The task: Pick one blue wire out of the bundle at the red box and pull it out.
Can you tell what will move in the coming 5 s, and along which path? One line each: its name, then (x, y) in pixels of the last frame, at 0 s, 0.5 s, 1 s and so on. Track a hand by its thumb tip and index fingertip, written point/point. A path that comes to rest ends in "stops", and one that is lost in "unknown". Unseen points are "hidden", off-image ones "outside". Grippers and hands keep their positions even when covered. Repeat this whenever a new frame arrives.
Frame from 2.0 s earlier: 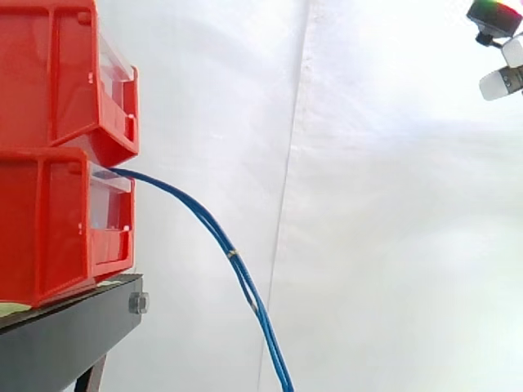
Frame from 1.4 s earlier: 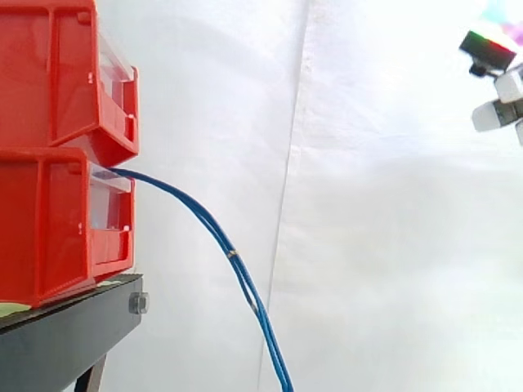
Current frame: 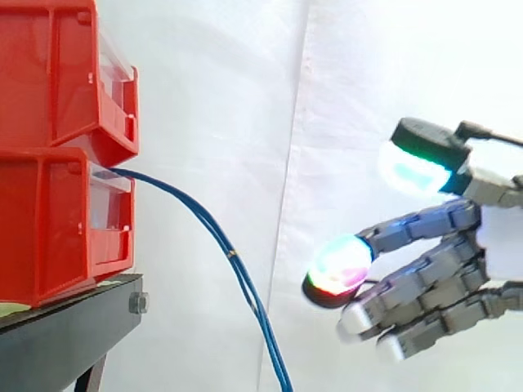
blue wire: (231, 252) (231, 252) (232, 252) (236, 250) (240, 249) (244, 246) (250, 242) (255, 236) (259, 225) (278, 210) (295, 204)
blue wire: (230, 255) (230, 255) (230, 254) (235, 253) (239, 251) (243, 249) (248, 244) (253, 238) (257, 227) (275, 212) (292, 206)
blue wire: (234, 253) (234, 253) (234, 253) (238, 251) (242, 250) (245, 247) (251, 242) (257, 237) (261, 227) (280, 212) (297, 207)
five-fingered robot hand: (402, 174)/(334, 263) (333, 234)/(264, 331) (312, 247)/(243, 344) (302, 242)/(238, 323) (292, 238)/(233, 302) (282, 235)/(230, 283) (274, 237)/(235, 270) (268, 226)/(234, 254) (261, 207)/(227, 234) (271, 185)/(238, 214) (292, 180)/(261, 212)

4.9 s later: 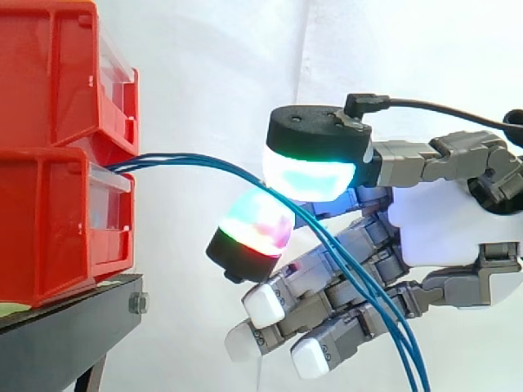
blue wire: (293, 205) (303, 202) (309, 198) (309, 197) (308, 196) (308, 194) (307, 192) (304, 188) (303, 181) (315, 180) (313, 187)
blue wire: (290, 207) (300, 203) (306, 199) (306, 198) (306, 197) (306, 196) (305, 194) (301, 189) (300, 183) (312, 181) (311, 189)
blue wire: (295, 207) (305, 204) (311, 200) (310, 199) (310, 197) (309, 196) (309, 194) (305, 190) (305, 184) (317, 181) (315, 189)
five-fingered robot hand: (291, 183)/(260, 213) (297, 170)/(263, 207) (304, 177)/(266, 202) (301, 175)/(267, 201) (299, 172)/(268, 200) (297, 169)/(268, 198) (296, 166)/(268, 196) (298, 166)/(267, 192) (305, 161)/(267, 184) (296, 131)/(270, 182) (304, 158)/(274, 191)

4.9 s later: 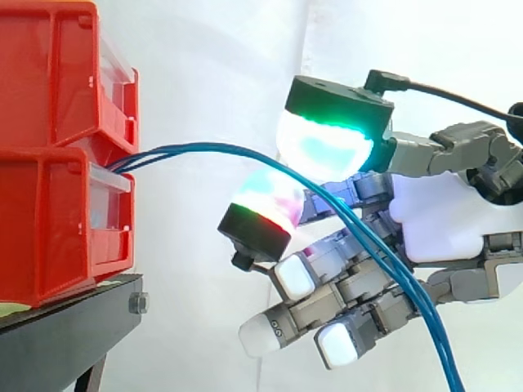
blue wire: (313, 186) (313, 190) (316, 186) (322, 171) (327, 166) (331, 162) (349, 154) (338, 163) (324, 178) (331, 172) (337, 165)
blue wire: (311, 188) (311, 192) (314, 188) (320, 172) (323, 166) (328, 163) (346, 155) (335, 163) (320, 180) (327, 173) (333, 166)
blue wire: (315, 188) (315, 192) (318, 188) (324, 172) (326, 166) (333, 163) (351, 155) (340, 164) (327, 180) (332, 174) (338, 168)
five-fingered robot hand: (305, 161)/(273, 190) (299, 148)/(276, 194) (301, 146)/(280, 190) (314, 151)/(285, 174) (318, 146)/(288, 168) (320, 143)/(288, 165) (346, 140)/(321, 161) (344, 149)/(313, 169) (345, 178)/(308, 190) (347, 168)/(311, 182) (350, 159)/(314, 174)

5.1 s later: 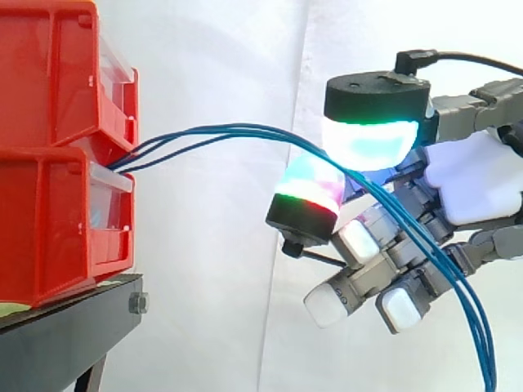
blue wire: (338, 164) (335, 169) (331, 174) (334, 175) (342, 169) (346, 165) (336, 169) (340, 169) (344, 166) (336, 162) (336, 159)
blue wire: (334, 165) (330, 171) (326, 178) (327, 179) (335, 171) (341, 166) (332, 170) (335, 172) (338, 168) (333, 164) (333, 161)
blue wire: (339, 167) (336, 170) (333, 174) (337, 174) (345, 167) (350, 164) (339, 169) (344, 168) (347, 164) (339, 158) (339, 155)
five-fingered robot hand: (351, 157)/(315, 172) (345, 161)/(312, 179) (339, 165)/(310, 186) (327, 143)/(310, 186) (342, 112)/(315, 176) (345, 139)/(317, 171) (351, 160)/(311, 176) (342, 143)/(311, 174) (347, 105)/(313, 170) (360, 146)/(314, 167) (374, 167)/(317, 165)

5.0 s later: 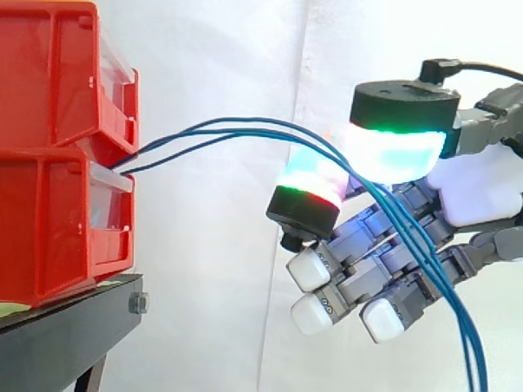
blue wire: (336, 159) (346, 153) (348, 150) (345, 148) (344, 147) (346, 148) (347, 150) (347, 152) (347, 155) (343, 157) (340, 156)
blue wire: (333, 161) (336, 190) (327, 203) (303, 221) (292, 232) (294, 231) (294, 233) (293, 236) (292, 238) (292, 239) (263, 245)
blue wire: (339, 155) (342, 142) (350, 144) (251, 209) (192, 250) (208, 251) (212, 251) (214, 252) stops
five-fingered robot hand: (374, 167)/(317, 165) (353, 136)/(329, 157) (357, 122)/(335, 155) (361, 126)/(336, 155) (350, 128)/(337, 153) (335, 128)/(338, 152) (331, 131)/(338, 154) (329, 134)/(337, 156) (326, 137)/(336, 158) (320, 142)/(329, 165) (310, 140)/(315, 166)

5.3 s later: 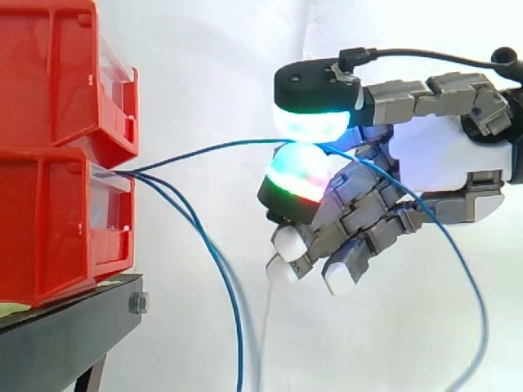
blue wire: (341, 153) (342, 155) (344, 150) (355, 149) (365, 151) stops
five-fingered robot hand: (301, 133)/(300, 159) (300, 132)/(298, 159) (302, 126)/(299, 152) (311, 122)/(302, 149) (312, 106)/(305, 148) (307, 116)/(306, 147) (305, 120)/(306, 146) (303, 119)/(306, 145) (307, 119)/(306, 145) (302, 122)/(308, 145) (311, 120)/(307, 146)

